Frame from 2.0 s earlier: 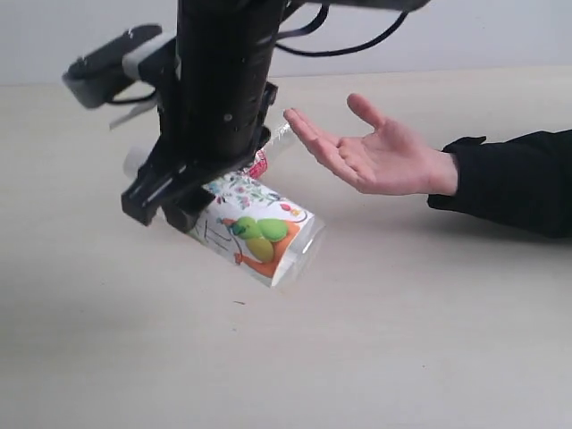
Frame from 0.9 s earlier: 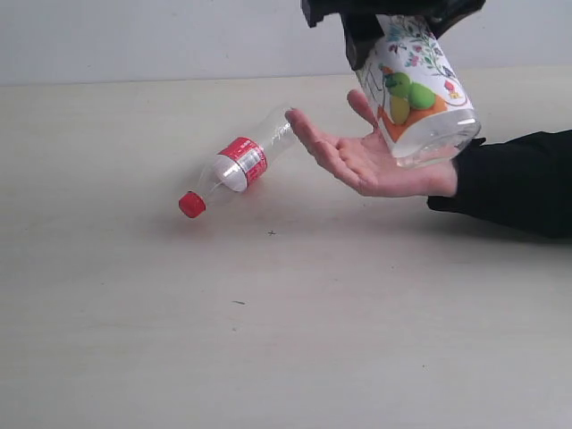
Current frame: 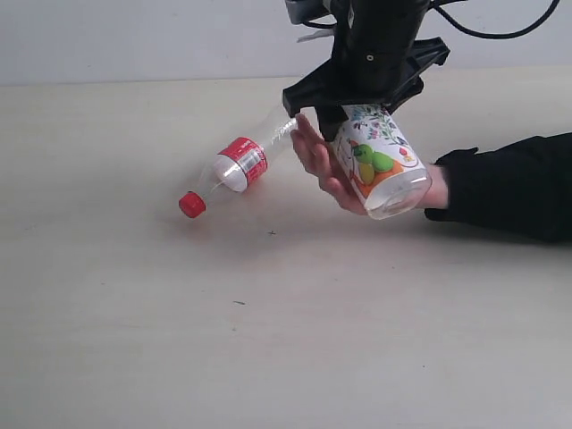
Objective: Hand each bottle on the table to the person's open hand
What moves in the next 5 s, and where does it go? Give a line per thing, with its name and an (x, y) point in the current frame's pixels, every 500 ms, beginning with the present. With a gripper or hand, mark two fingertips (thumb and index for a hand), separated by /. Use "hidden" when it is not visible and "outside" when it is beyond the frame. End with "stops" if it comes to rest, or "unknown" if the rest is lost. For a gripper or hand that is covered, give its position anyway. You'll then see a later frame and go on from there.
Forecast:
clear bottle with fruit label: (368, 145) (367, 153) (366, 160) hidden hidden hidden hidden hidden hidden hidden hidden
person's hand: (356, 105)/(299, 116) (357, 111)/(302, 124) (357, 116)/(304, 131) outside outside outside outside outside outside outside (335, 122)/(272, 164)
robot's right gripper: (326, 134)/(375, 115) (325, 153)/(372, 134) (324, 151)/(383, 124) (326, 112)/(401, 78) (494, 6)/(497, 5) outside outside stops

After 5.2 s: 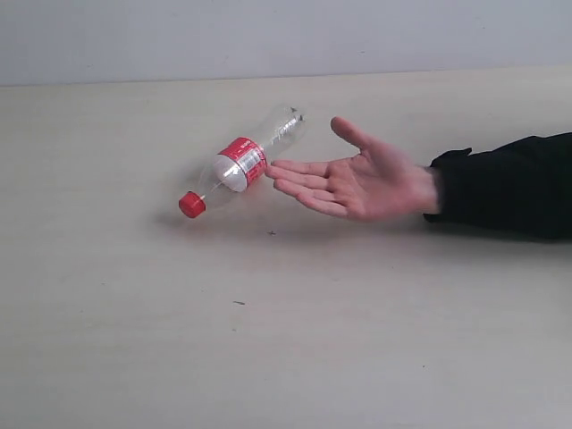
clear cola bottle with red cap: (246, 161) (246, 161) (246, 161) (246, 161) (246, 161) (246, 161) (246, 161) (234, 127) (215, 72) (312, 133) (354, 167)
person's hand: (335, 122)/(272, 164) (334, 122)/(272, 165) (334, 124)/(272, 166) (334, 125)/(273, 167) (335, 126)/(273, 168) (334, 128)/(273, 169) (334, 129)/(273, 170) (334, 130)/(272, 170) (334, 131)/(272, 172) (335, 131)/(273, 171) (338, 133)/(281, 171)
robot's left gripper: outside outside (51, 7)/(55, 8) (184, 66)/(208, 74) (197, 97)/(237, 111) (217, 114)/(260, 131) (219, 118)/(261, 136) (223, 139)/(255, 154) (194, 45)/(219, 77) (348, 60)/(316, 103) (358, 130)/(316, 157)

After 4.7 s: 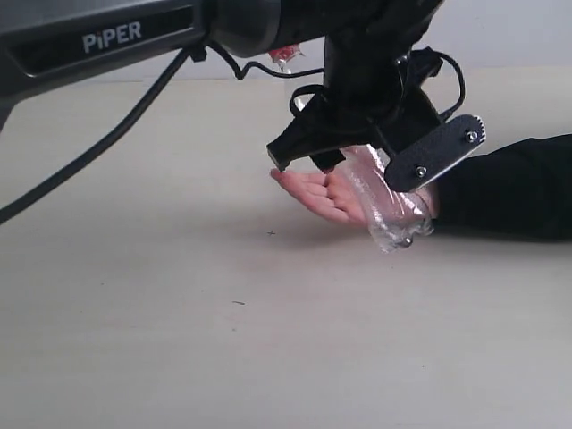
clear cola bottle with red cap: (350, 157) (356, 174) (352, 173) (348, 171) (347, 171) (347, 171) (347, 172) (360, 137) (373, 103) (486, 40) hidden
person's hand: (335, 131)/(273, 171) (340, 134)/(286, 172) (342, 136)/(287, 174) (344, 138)/(288, 177) (345, 139)/(290, 179) (345, 140)/(292, 180) (346, 140)/(293, 181) (356, 108)/(306, 138) (366, 76)/(319, 96) (463, 4)/(409, 4) outside
robot's left gripper: (353, 108)/(311, 140) (355, 135)/(316, 163) (351, 141)/(315, 170) (347, 129)/(309, 161) (343, 124)/(308, 158) (341, 126)/(306, 159) (344, 121)/(302, 165) (341, 97)/(297, 145) (298, 10)/(298, 83) outside (211, 19)/(212, 19)

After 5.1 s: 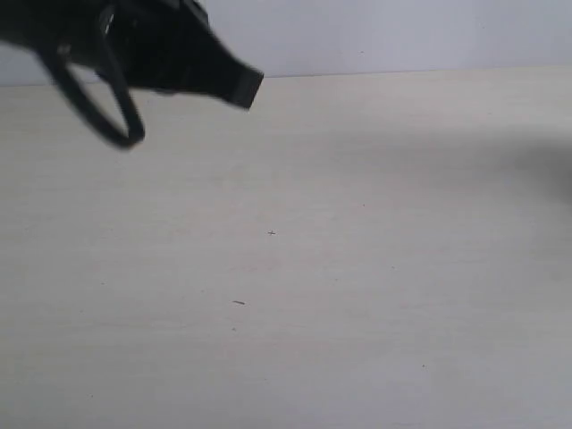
robot's left gripper: (212, 44)/(212, 44) (194, 157)/(195, 158) (194, 158)/(194, 158) (95, 98)/(96, 98) outside outside outside stops

